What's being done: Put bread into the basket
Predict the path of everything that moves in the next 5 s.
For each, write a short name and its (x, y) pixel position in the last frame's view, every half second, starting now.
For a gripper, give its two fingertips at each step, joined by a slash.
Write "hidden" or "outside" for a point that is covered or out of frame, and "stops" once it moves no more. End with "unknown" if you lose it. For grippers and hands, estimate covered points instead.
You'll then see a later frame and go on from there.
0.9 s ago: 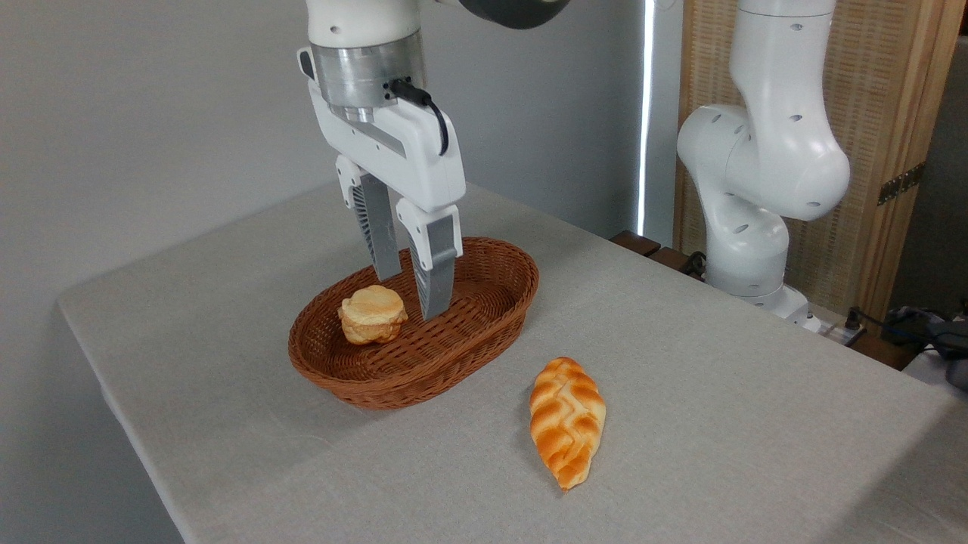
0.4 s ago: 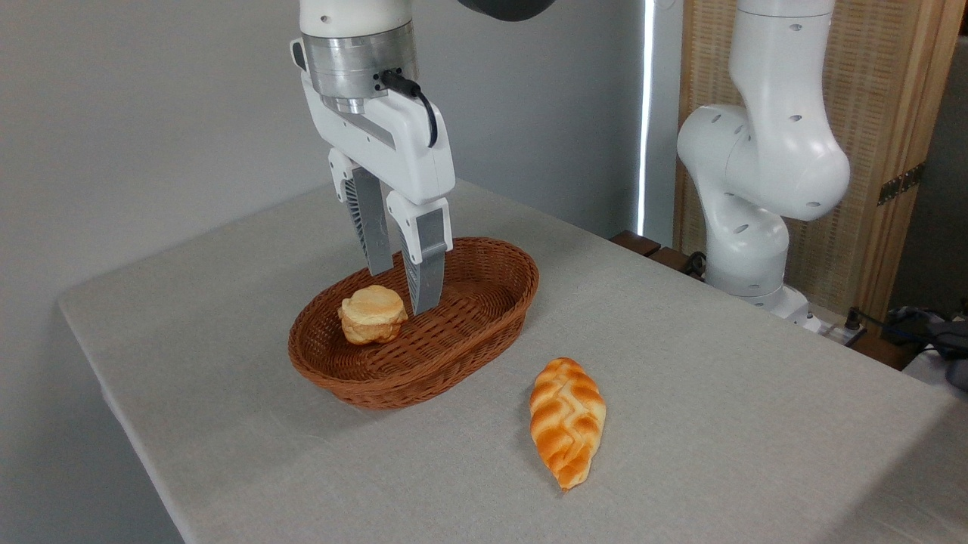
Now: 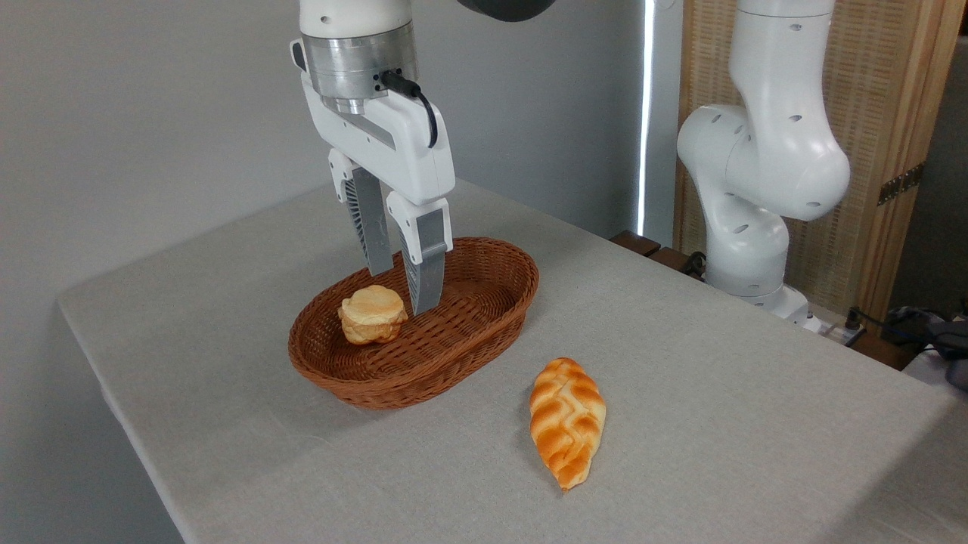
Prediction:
robot gripper: (381, 272)/(425, 310) (384, 274)/(430, 311) (440, 299)/(501, 329) (486, 326)/(561, 349) (496, 363)/(575, 377) (507, 400)/(589, 406) (514, 423)/(598, 425) (518, 427)/(601, 428) (524, 431)/(605, 431) stops

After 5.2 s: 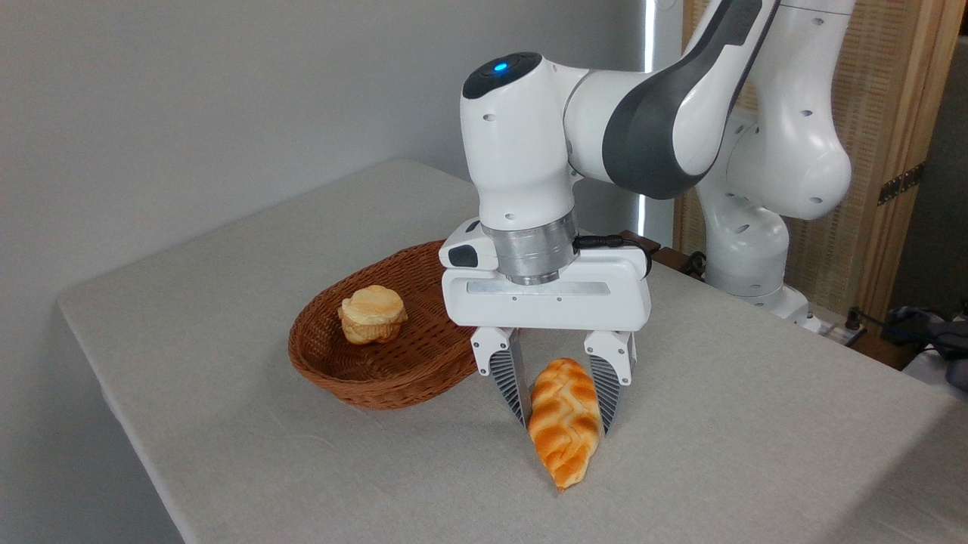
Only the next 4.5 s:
braided bread loaf: (564, 420) (564, 420) (566, 423) (538, 408) (466, 366) (403, 313) (387, 299) (389, 300) (415, 317) (441, 334)
robot gripper: (528, 431)/(605, 435) (528, 431)/(602, 435) (537, 424)/(588, 430) (515, 401)/(549, 408) (444, 353)/(475, 364) (383, 297)/(409, 313) (366, 283)/(400, 302) (363, 278)/(402, 300) (378, 272)/(423, 298) (393, 266)/(444, 297)

